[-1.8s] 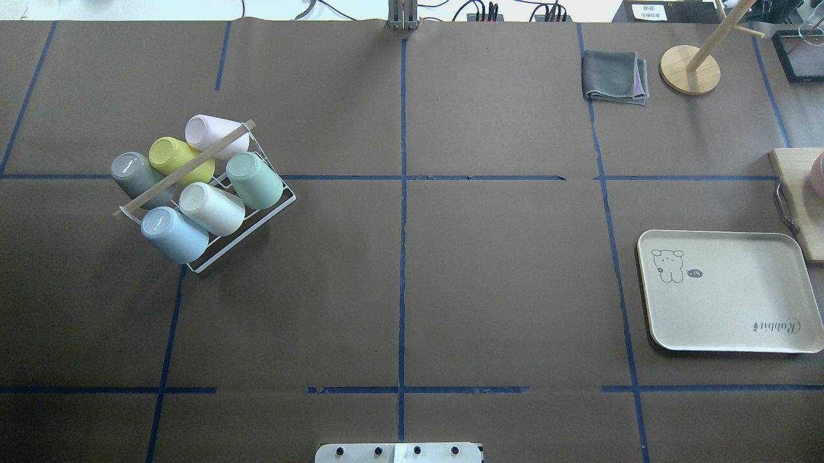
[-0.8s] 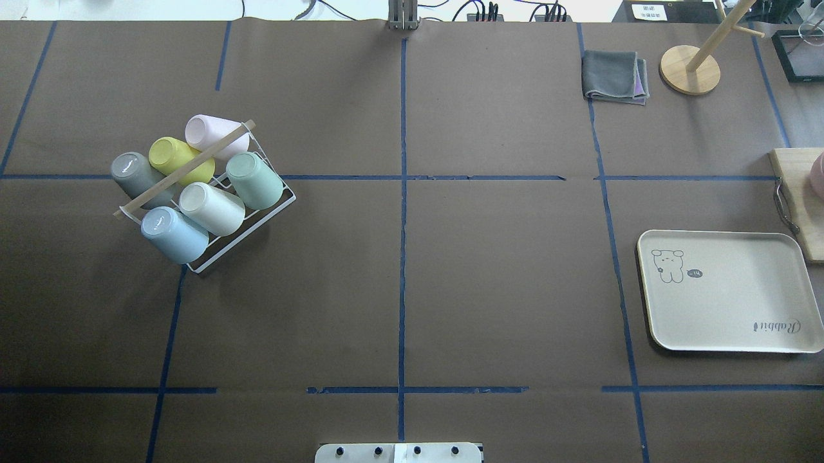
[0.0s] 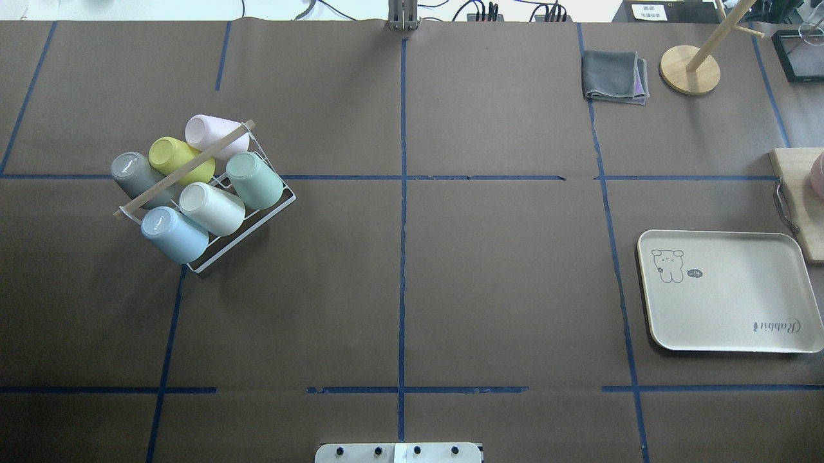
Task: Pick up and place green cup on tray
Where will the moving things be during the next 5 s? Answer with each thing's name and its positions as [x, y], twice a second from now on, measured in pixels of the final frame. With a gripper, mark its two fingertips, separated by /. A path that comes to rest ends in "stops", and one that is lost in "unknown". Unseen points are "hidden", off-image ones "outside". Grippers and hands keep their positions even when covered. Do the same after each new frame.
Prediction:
cream rabbit tray: [730, 291] [730, 291] [730, 291] [730, 291] [730, 291] [730, 291] [730, 291] [730, 294] [725, 295] [686, 275] [589, 238]
robot's right gripper: outside outside outside [802, 285]/outside [798, 289]/outside [791, 283]/outside [792, 285]/[823, 284] [794, 287]/[819, 286] [806, 289]/[809, 289] [777, 266]/[779, 265] [678, 232]/[680, 232]

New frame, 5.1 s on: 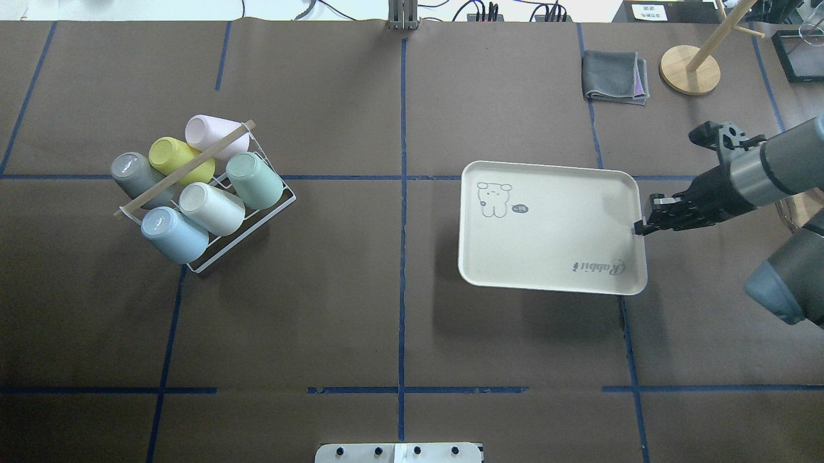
cream rabbit tray: [552, 228] [440, 251] [404, 272] [397, 284] stops
robot's left gripper: outside outside outside outside outside outside [86, 124]/[119, 168] [192, 133]/[223, 186] [244, 165]/[246, 223] [282, 173]/[250, 216] [290, 174]/[248, 208]
robot's right gripper: [637, 231]/[639, 231] [527, 254]/[529, 254] [491, 271]/[493, 271] [484, 280]/[486, 280] [483, 281]/[497, 283] [491, 247]/[536, 256] [533, 237]/[579, 248] [595, 222]/[643, 232] [714, 193]/[763, 199] [769, 191]/[818, 197] [774, 196]/[823, 200]

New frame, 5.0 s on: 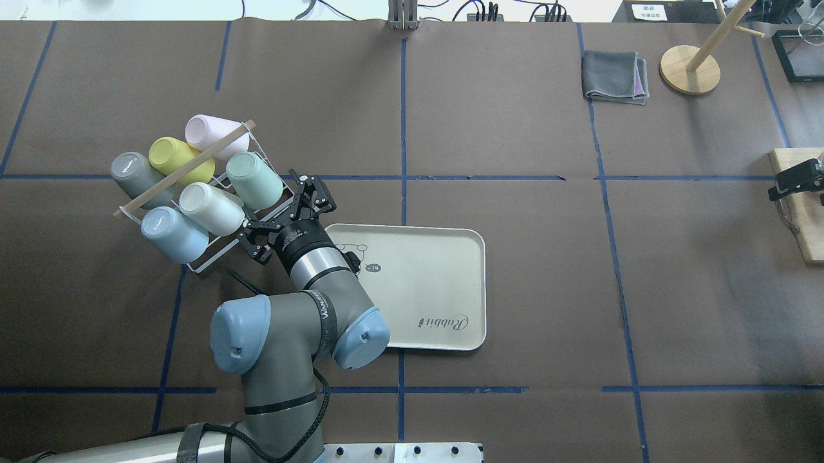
green cup: [255, 180] [255, 180] [256, 179] [255, 174] [255, 174] [254, 174] [253, 175] [252, 173] [248, 161] [247, 147] [252, 137]
robot's left gripper: [290, 174]/[248, 208] [291, 174]/[248, 203] [285, 169]/[242, 196] [279, 159]/[237, 187] [276, 155]/[234, 183] [273, 154]/[231, 182] [270, 155]/[229, 183] [268, 155]/[231, 181] [261, 146]/[232, 167] [253, 128]/[224, 151] [253, 109]/[229, 140]
robot's right gripper: [774, 196]/[823, 200] [771, 194]/[820, 198] [769, 191]/[817, 196] [764, 188]/[812, 193] [761, 182]/[808, 187] [759, 181]/[807, 186] [759, 181]/[806, 185] stops

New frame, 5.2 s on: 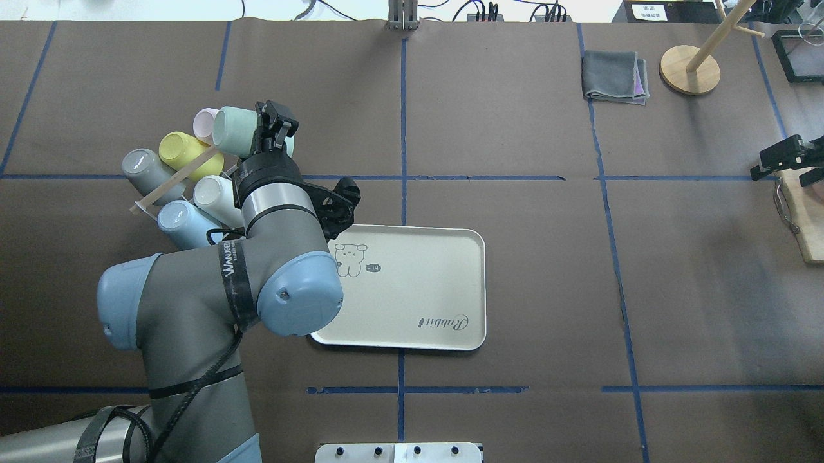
green cup: [254, 134] [316, 152] [373, 171] [376, 200] [385, 227] [398, 243] [402, 249] [400, 254] stops
robot's left gripper: [261, 109]/[245, 144] [309, 131]/[331, 166] [363, 161]/[397, 180] [366, 195]/[397, 211] [378, 213]/[411, 232] [391, 228]/[423, 250] [391, 233]/[424, 256] [389, 237]/[424, 261] [386, 238]/[423, 264] [387, 235]/[427, 266] [393, 220]/[435, 255]
robot's right gripper: [755, 176]/[801, 181] [754, 173]/[800, 178] [756, 162]/[802, 167] stops

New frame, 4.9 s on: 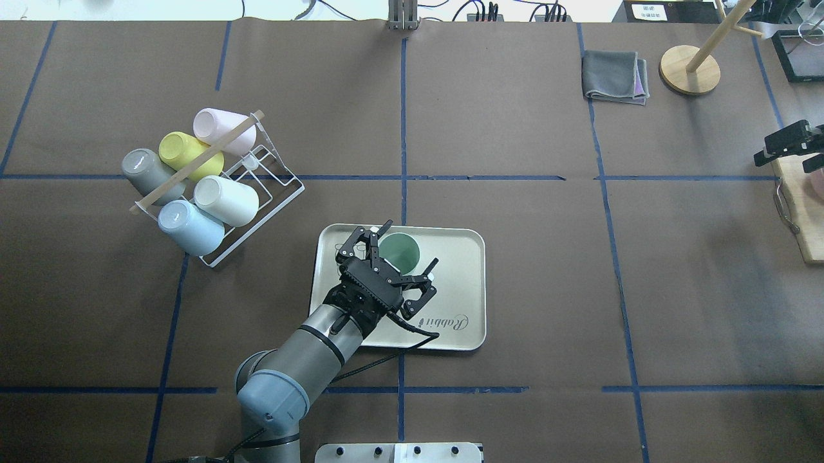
robot's left gripper: [393, 224]/[434, 259] [386, 179]/[434, 217] [320, 106]/[376, 143] [240, 29]/[300, 65] [94, 35]/[151, 63] outside/[11, 89] outside outside outside outside outside
robot's right gripper: [758, 161]/[804, 167] [759, 160]/[805, 166] [761, 158]/[807, 163] [763, 157]/[810, 162] [765, 157]/[812, 161] [808, 152]/outside outside outside outside stops

